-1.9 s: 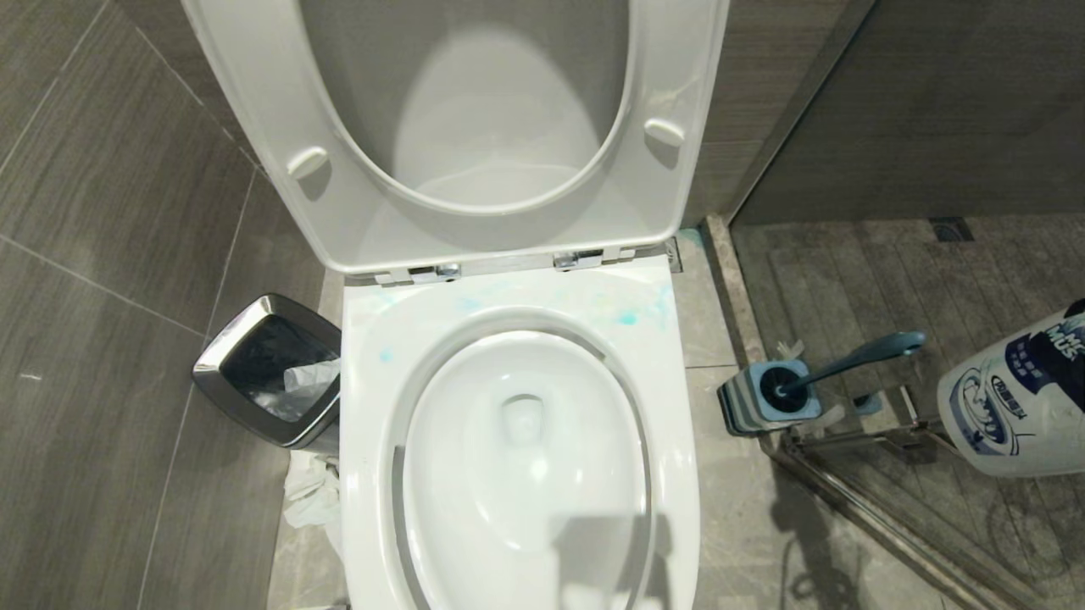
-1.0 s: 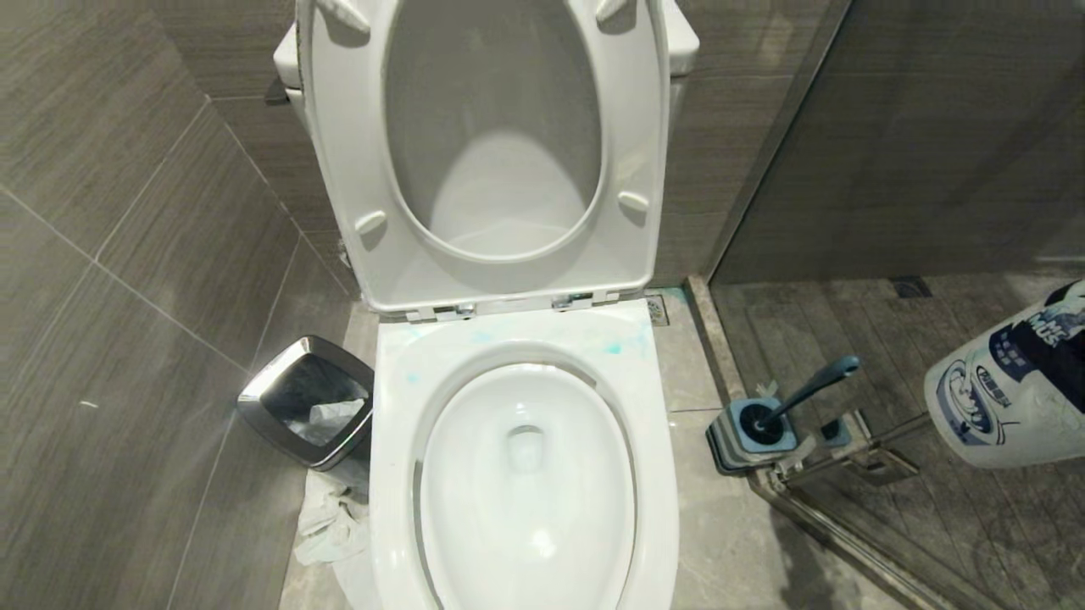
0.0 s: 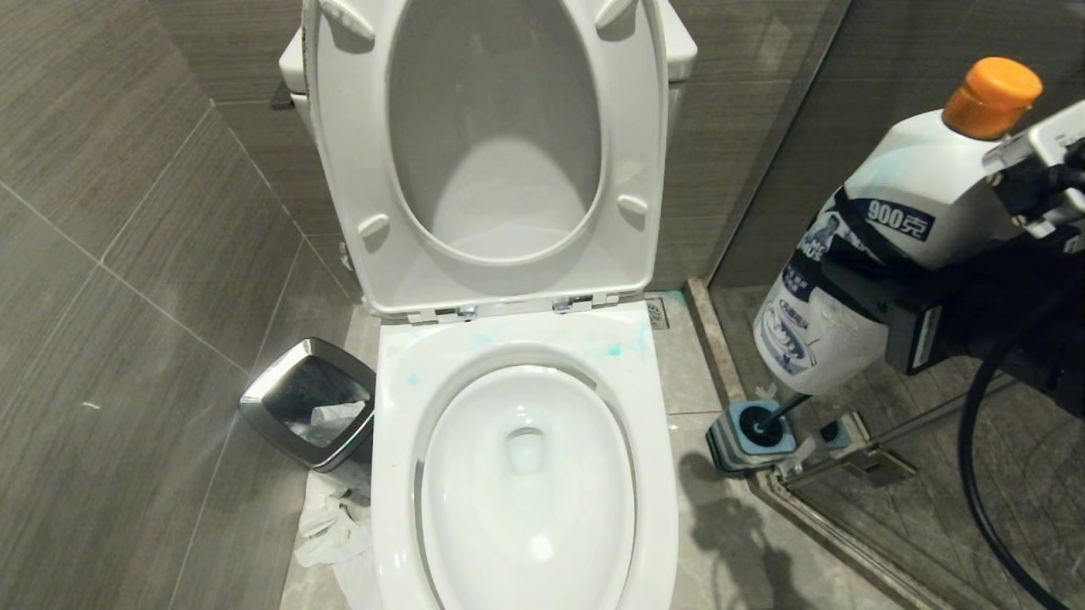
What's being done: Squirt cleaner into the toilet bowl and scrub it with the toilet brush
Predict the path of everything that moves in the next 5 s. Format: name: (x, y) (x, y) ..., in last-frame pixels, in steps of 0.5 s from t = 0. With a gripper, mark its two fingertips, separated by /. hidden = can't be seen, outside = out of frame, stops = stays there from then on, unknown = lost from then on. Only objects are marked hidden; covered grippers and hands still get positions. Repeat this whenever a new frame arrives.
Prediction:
white cleaner bottle with orange cap: (885, 237) (804, 244) (749, 247) (699, 249) (649, 251) (643, 247) (671, 233) (680, 216) (661, 198) (634, 163) (604, 148)
robot's right gripper: (834, 252)/(889, 229) (768, 262)/(820, 230) (675, 269)/(716, 232) (635, 259)/(666, 216) (628, 263)/(647, 216) (635, 268)/(641, 219) (657, 248)/(650, 198) (672, 240)/(655, 193) (661, 214)/(632, 168) (648, 182)/(610, 137) (631, 165)/(591, 116)

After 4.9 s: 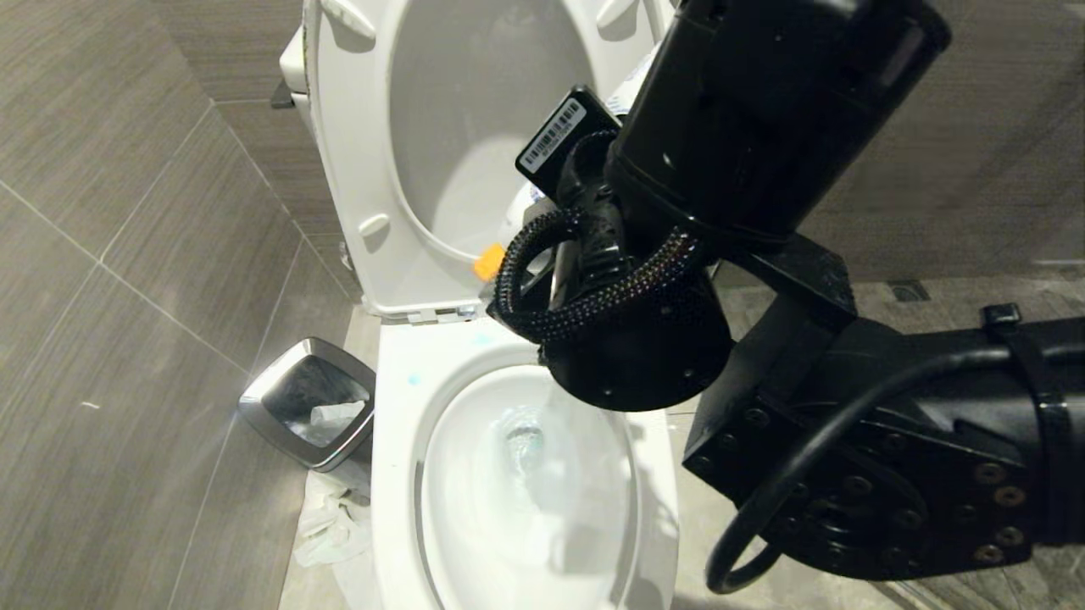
white cleaner bottle with orange cap: (607, 147) (596, 151) (604, 152) (660, 148) (695, 166) (732, 184) (772, 198) (820, 161) (873, 90) (916, 34) hidden
robot's right gripper: (636, 166)/(594, 120) (623, 174)/(584, 122) (614, 192)/(573, 137) (648, 209)/(605, 146) (684, 225)/(648, 159) (694, 241)/(660, 178) (743, 243)/(738, 170) (755, 225)/(765, 153) (765, 181)/(782, 110) (856, 43)/outside (845, 29)/outside

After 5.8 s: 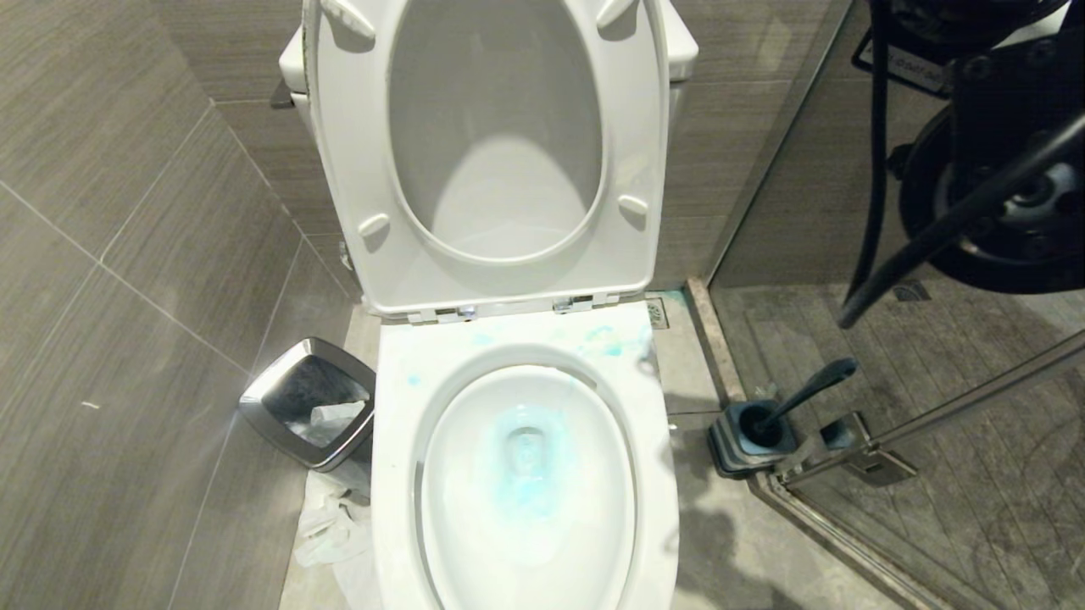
white cleaner bottle with orange cap: hidden hidden (916, 20) (852, 95) (861, 112) (858, 116) (838, 145) (818, 174) (793, 207) (736, 259) (697, 288)
robot's right gripper: (939, 23)/outside outside (914, 40)/outside (818, 112)/(868, 59) (846, 96)/(903, 81) (833, 101)/(883, 89) (823, 146)/(868, 139) (806, 176)/(846, 169) (773, 203)/(809, 198) (721, 252)/(751, 247) (687, 280)/(712, 274)

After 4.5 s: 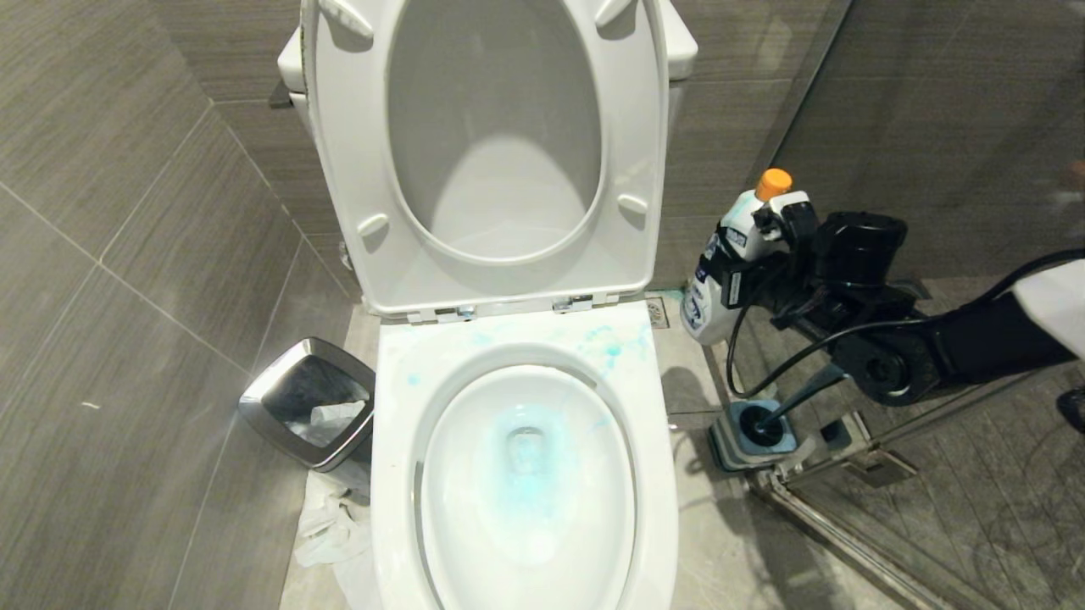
white cleaner bottle with orange cap: (732, 263) (696, 289) (685, 305) (675, 312) (671, 323) (667, 333) (664, 332) (661, 333) hidden hidden hidden
blue toilet brush: (793, 400) (793, 400) (793, 400) (793, 400) (793, 400) hidden (817, 380) (824, 375) (833, 368) stops
robot's right gripper: (717, 255)/(747, 249) (686, 283)/(711, 276) (675, 299)/(699, 292) (662, 303)/(684, 297) (659, 319)/(681, 312) (656, 332)/(678, 326) (653, 329)/(674, 323) (648, 329)/(669, 322) (647, 328)/(668, 322) (645, 321)/(666, 315) (643, 314)/(664, 308)

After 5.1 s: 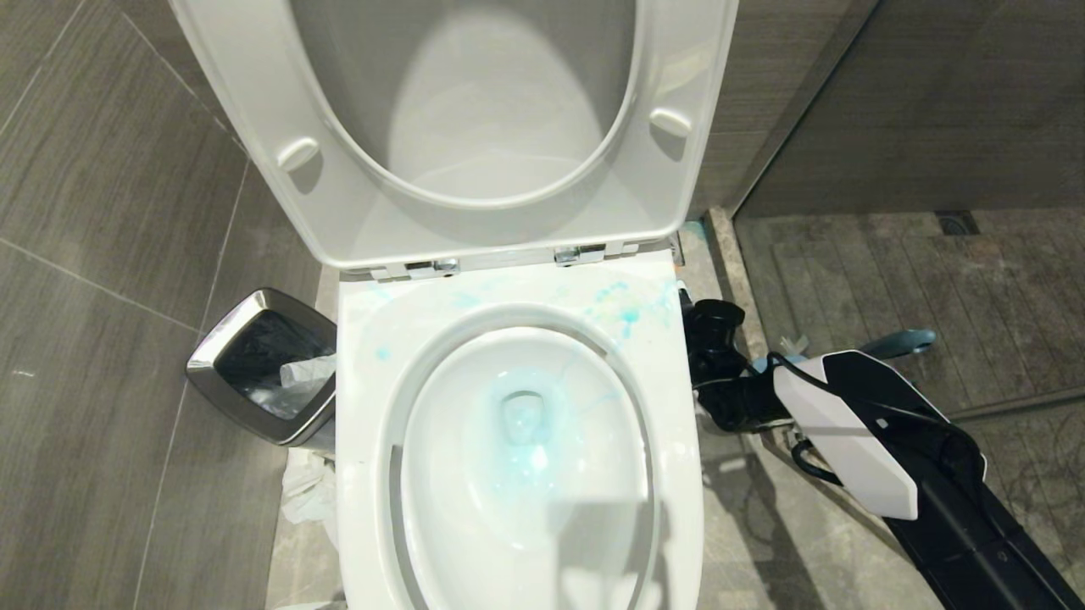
robot's right gripper: (642, 313)/(664, 307) (640, 313)/(662, 306) (642, 317)/(663, 310) (642, 321)/(663, 315) (645, 334)/(670, 327) (638, 334)/(680, 322) (636, 346)/(685, 331) (637, 359)/(689, 342) (679, 378)/(722, 365) (760, 383)/(761, 383) (821, 451)/(823, 451)

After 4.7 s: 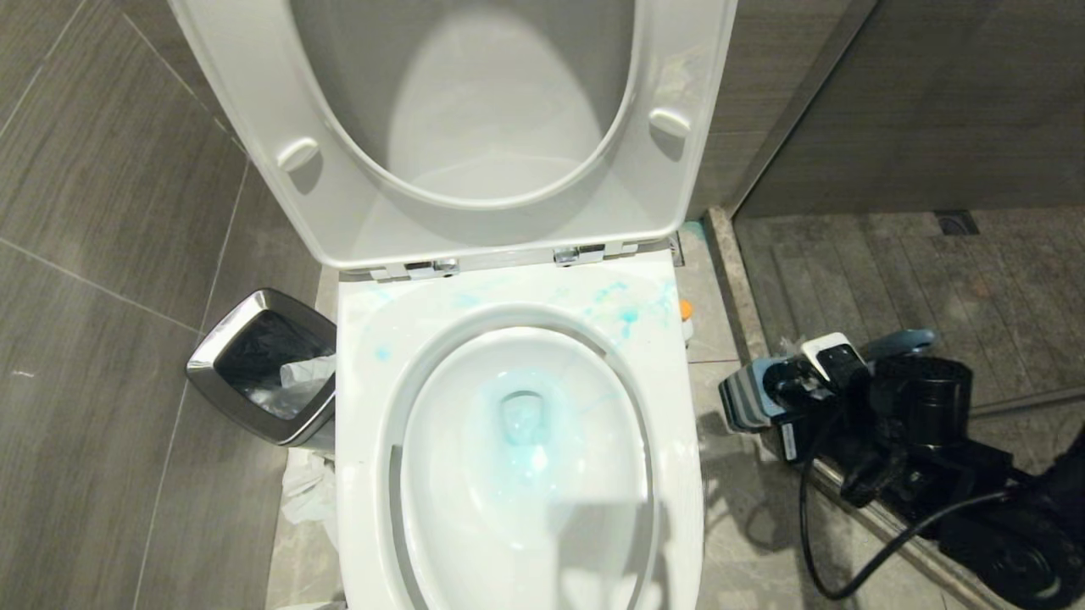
robot's right gripper: (784, 397)/(785, 397) (839, 469)/(840, 469) (887, 489)/(889, 489) (852, 485)/(912, 483) (821, 423)/(898, 416) (818, 404)/(898, 390) (811, 381)/(891, 366) (798, 350)/(875, 332) (813, 332)/(855, 320) (828, 324)/(845, 319) (842, 335)/(859, 329)

